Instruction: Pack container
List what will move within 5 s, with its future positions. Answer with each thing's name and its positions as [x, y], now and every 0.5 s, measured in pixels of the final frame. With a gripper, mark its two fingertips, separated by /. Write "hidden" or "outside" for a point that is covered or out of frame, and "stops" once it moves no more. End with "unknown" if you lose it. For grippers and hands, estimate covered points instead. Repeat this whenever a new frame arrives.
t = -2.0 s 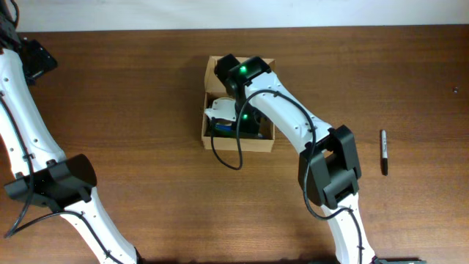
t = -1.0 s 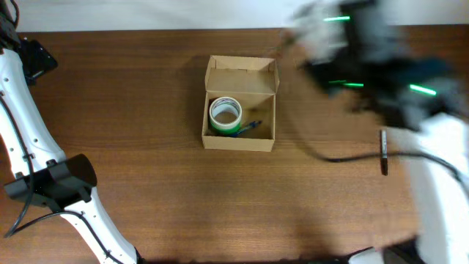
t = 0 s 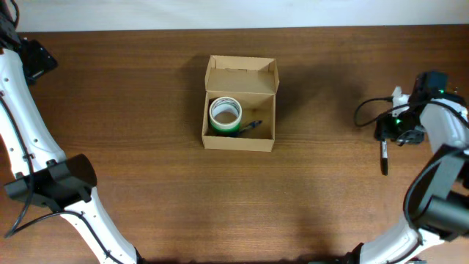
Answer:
black and white marker: [384, 153] [384, 153] [384, 153] [382, 153] [385, 87] [283, 95] [246, 117] [234, 133] stops
robot's right gripper: [376, 136]/[396, 138] [375, 142]/[396, 144] [378, 146]/[389, 148] [384, 147]/[384, 147] [392, 77]/[393, 78] [266, 81]/[267, 80] [232, 136]/[232, 135] [228, 130]/[228, 129] [227, 127]/[227, 127] [228, 132]/[228, 125] [229, 104]/[235, 87]

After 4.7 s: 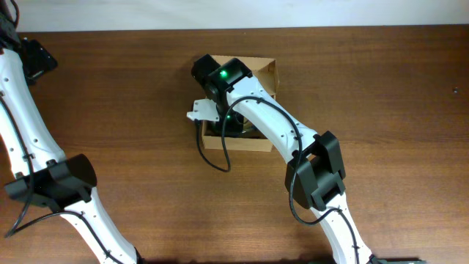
cardboard box with hinged lid: [240, 103] [240, 103] [240, 103] [240, 103] [240, 103] [240, 103] [240, 103] [242, 101] [245, 97] [247, 97] [245, 106]
robot's left gripper: [4, 96]/[43, 71] [5, 95]/[44, 70] [86, 63]/[94, 57] [164, 59]/[166, 58] [183, 77]/[183, 77] [195, 84]/[195, 84] [205, 83]/[205, 83] [220, 82]/[220, 82] [225, 55]/[225, 55] [226, 49]/[226, 49] [218, 57]/[218, 57]
robot's right gripper: [231, 131]/[231, 122] [240, 67]/[256, 46] [381, 39]/[394, 39] [334, 75]/[334, 75] [303, 88]/[303, 88] [296, 86]/[296, 86] [281, 85]/[281, 85] [270, 80]/[270, 80] [270, 73]/[270, 73] [282, 62]/[282, 62] [278, 69]/[278, 69]

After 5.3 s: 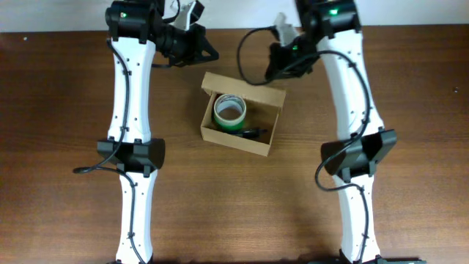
cardboard box with hinged lid: [243, 114] [241, 117] [240, 120] [240, 120] [240, 120] [240, 120] [240, 120] [240, 120] [239, 119] [235, 119] [234, 119]
robot's left gripper: [219, 55]/[219, 55] [221, 59]/[221, 59] [186, 47]/[186, 47] [178, 76]/[178, 76] [202, 104]/[202, 104] [212, 120]/[212, 120] [211, 120]/[211, 120] [192, 89]/[194, 89] [189, 107]/[189, 107] [191, 112]/[191, 112] [191, 113]/[191, 113]
robot's right gripper: [265, 76]/[265, 76] [254, 76]/[254, 76] [281, 74]/[281, 74] [282, 107]/[282, 107] [273, 117]/[273, 117] [271, 126]/[271, 126] [270, 126]/[270, 126] [294, 97]/[294, 97] [305, 112]/[305, 112] [281, 108]/[281, 108] [270, 92]/[271, 92]

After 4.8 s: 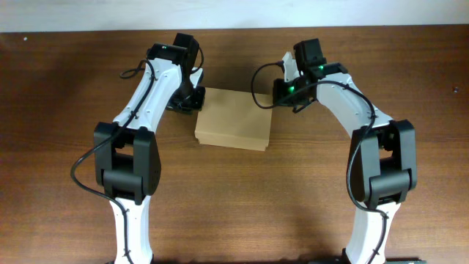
robot's left gripper: [191, 113]/[191, 113] [191, 112]/[191, 112] [152, 58]/[152, 58] [104, 4]/[110, 3] [35, 2]/outside [37, 15]/[101, 8] [41, 24]/[104, 17] stops
robot's right gripper: [272, 98]/[273, 98] [272, 88]/[273, 88] [328, 42]/[328, 42] outside outside [404, 22]/outside [401, 29]/[466, 25] [401, 29]/[466, 25] [412, 30]/outside [377, 93]/[430, 94] [352, 140]/[397, 142]

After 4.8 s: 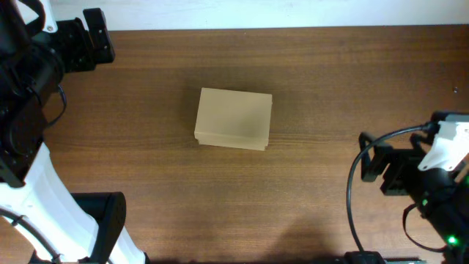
robot's left gripper: [41, 25]/[104, 17] [41, 25]/[104, 17] [41, 25]/[104, 17] [41, 25]/[104, 17] [41, 25]/[104, 17] [41, 25]/[104, 17] [42, 25]/[105, 18] outside [32, 66]/[91, 52] [64, 135]/[113, 121] [81, 157]/[125, 145]
robot's right gripper: [361, 134]/[408, 135] [345, 152]/[388, 153] [338, 160]/[378, 158] [334, 150]/[373, 146] [334, 153]/[372, 149] [326, 160]/[362, 158] stops

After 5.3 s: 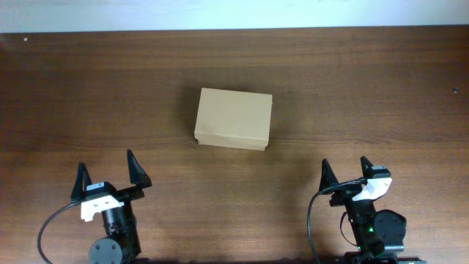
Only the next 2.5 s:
robot's left gripper: [84, 163]/[127, 150] [94, 167]/[135, 156] [98, 170]/[138, 160] stops

